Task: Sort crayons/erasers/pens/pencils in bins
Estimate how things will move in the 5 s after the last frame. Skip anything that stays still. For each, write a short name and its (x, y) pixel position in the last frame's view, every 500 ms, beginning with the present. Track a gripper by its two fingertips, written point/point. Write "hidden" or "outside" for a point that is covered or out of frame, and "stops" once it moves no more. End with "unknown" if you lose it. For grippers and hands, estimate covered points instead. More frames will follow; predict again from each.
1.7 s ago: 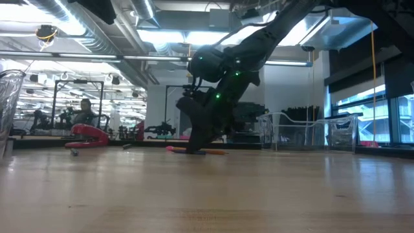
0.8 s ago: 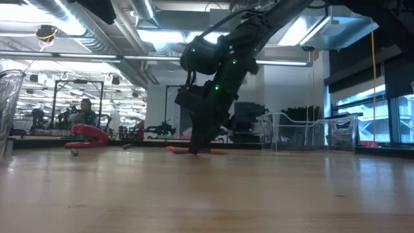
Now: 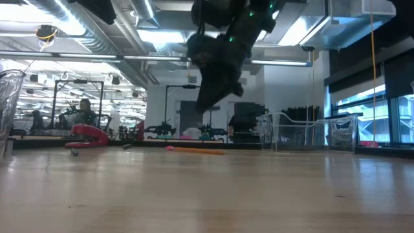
robot's left gripper: (111, 23)/(113, 19) (111, 23)/(113, 19) (115, 21)/(116, 18) (131, 8)/(132, 3) outside outside outside outside outside stops
robot's right gripper: (198, 112)/(199, 113) (212, 72)/(213, 74) (250, 28)/(250, 31) outside outside outside outside outside outside outside outside

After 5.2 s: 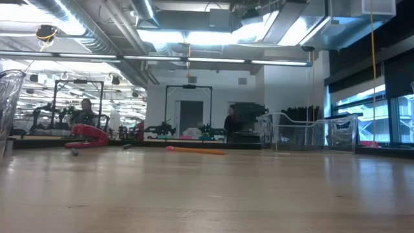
robot's left gripper: outside outside outside (91, 14)/(91, 7) (80, 20)/(81, 14) (90, 19)/(92, 14) (94, 25)/(98, 20) (96, 28)/(101, 24) stops
robot's right gripper: outside outside outside outside/(271, 3) (171, 3)/(178, 13) (162, 75)/(167, 78) (184, 118)/(188, 120) (196, 124)/(201, 126) (200, 140)/(205, 141) (202, 153)/(207, 154) (203, 154)/(208, 155)

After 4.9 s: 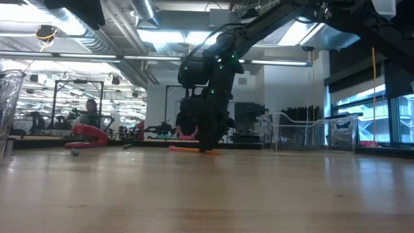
orange pencil with pink eraser cap: (195, 151) (190, 151) (189, 151) (184, 150) (184, 150) (184, 150) (184, 150) (184, 150) (181, 150) stops
robot's right gripper: (203, 154)/(208, 155) (204, 155)/(205, 155) (203, 153)/(204, 153) (194, 143)/(194, 143) (188, 136)/(189, 137) (183, 136)/(191, 137) (175, 137)/(182, 138) (176, 151)/(183, 152) (177, 154)/(179, 155) stops

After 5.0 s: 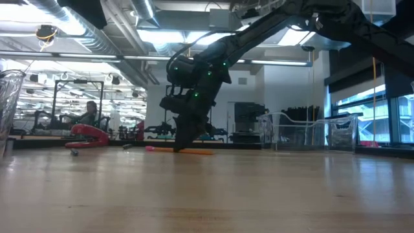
orange pencil with pink eraser cap: (180, 150) (180, 145) (180, 145) (187, 147) (192, 149) (194, 149) stops
robot's right gripper: (176, 154)/(177, 154) (175, 144)/(176, 144) (175, 143)/(176, 144) (174, 142)/(175, 143) (173, 137)/(174, 138) (180, 119)/(182, 120) (189, 131)/(196, 132) (191, 146)/(198, 146) (202, 149)/(209, 148) (214, 150)/(219, 149) (211, 150)/(216, 149)

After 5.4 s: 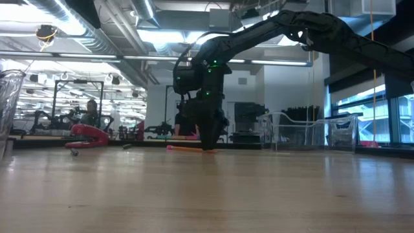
orange pencil with pink eraser cap: (192, 150) (191, 150) (190, 150) (181, 150) (177, 150) (177, 150) (179, 150) (179, 150) (177, 150) (171, 149) (171, 149)
robot's right gripper: (205, 149)/(210, 150) (202, 152)/(208, 151) (201, 152)/(207, 151) (201, 152)/(204, 152) (200, 151)/(201, 151) (200, 152)/(201, 152) (205, 152)/(206, 152) (205, 152)/(206, 152) (205, 152)/(205, 152) (199, 138)/(200, 138) (186, 137)/(186, 137)

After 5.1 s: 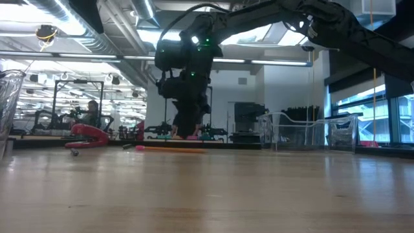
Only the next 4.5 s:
robot's right gripper: (182, 136)/(183, 136) (174, 135)/(180, 136) (170, 145)/(177, 146) (170, 148)/(177, 147) (172, 147)/(180, 146) (171, 152)/(178, 151) (170, 153)/(175, 154) (171, 153)/(172, 154) stops

